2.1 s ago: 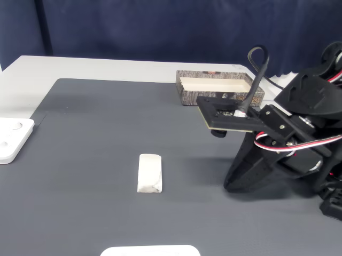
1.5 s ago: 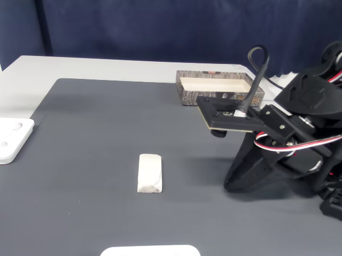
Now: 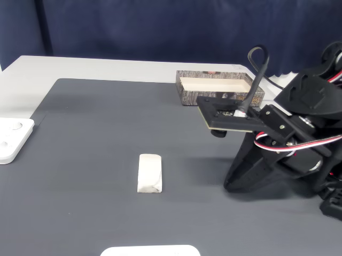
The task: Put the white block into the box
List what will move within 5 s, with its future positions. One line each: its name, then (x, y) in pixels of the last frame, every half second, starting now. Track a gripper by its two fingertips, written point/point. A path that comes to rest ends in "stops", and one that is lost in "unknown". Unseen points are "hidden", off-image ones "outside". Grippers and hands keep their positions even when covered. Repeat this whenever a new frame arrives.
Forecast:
gripper: (241, 196)/(241, 195) (240, 194)/(240, 194) (238, 171)/(237, 170) (210, 156)/(210, 156) (165, 148)/(164, 148) (163, 158)/(163, 158) (165, 163)/(164, 163) (167, 164)/(167, 164) (165, 162)/(165, 162) (163, 162)/(163, 157) (158, 163)/(160, 150)

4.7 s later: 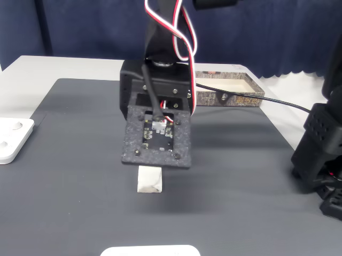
gripper: (157, 162)/(159, 153) (153, 159)/(159, 140) (145, 162)/(153, 135) (146, 173)/(151, 149) (146, 177)/(151, 153) (143, 179)/(150, 151) (146, 183)/(152, 157) (147, 184)/(151, 167) (148, 184)/(151, 172) (162, 180)/(165, 168) (165, 140)/(167, 131)

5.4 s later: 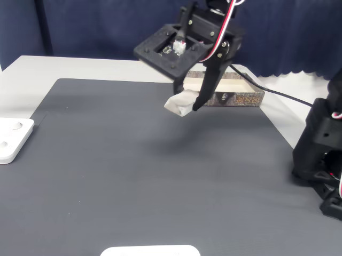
white block: (183, 102) (204, 87) (224, 66) (229, 73) (218, 79) (212, 86) (211, 91) stops
gripper: (186, 109)/(187, 102) (207, 94)/(207, 88) (222, 65)/(226, 61) (223, 76)/(230, 74) (211, 82)/(218, 81) (207, 87)/(213, 85) (206, 90)/(213, 89) (206, 90)/(219, 86) (204, 85)/(221, 79) (203, 65)/(220, 58) (207, 62)/(216, 53)

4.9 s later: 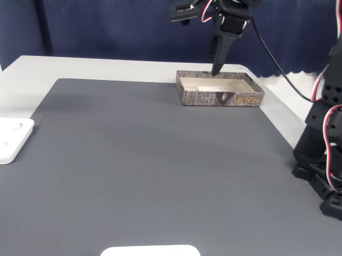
gripper: (207, 63)/(219, 54) (207, 77)/(207, 76) (209, 111)/(208, 111) (229, 143)/(229, 143) (248, 178)/(248, 177) (248, 189)/(248, 189) (239, 184)/(239, 184) (239, 187)/(239, 187) stops

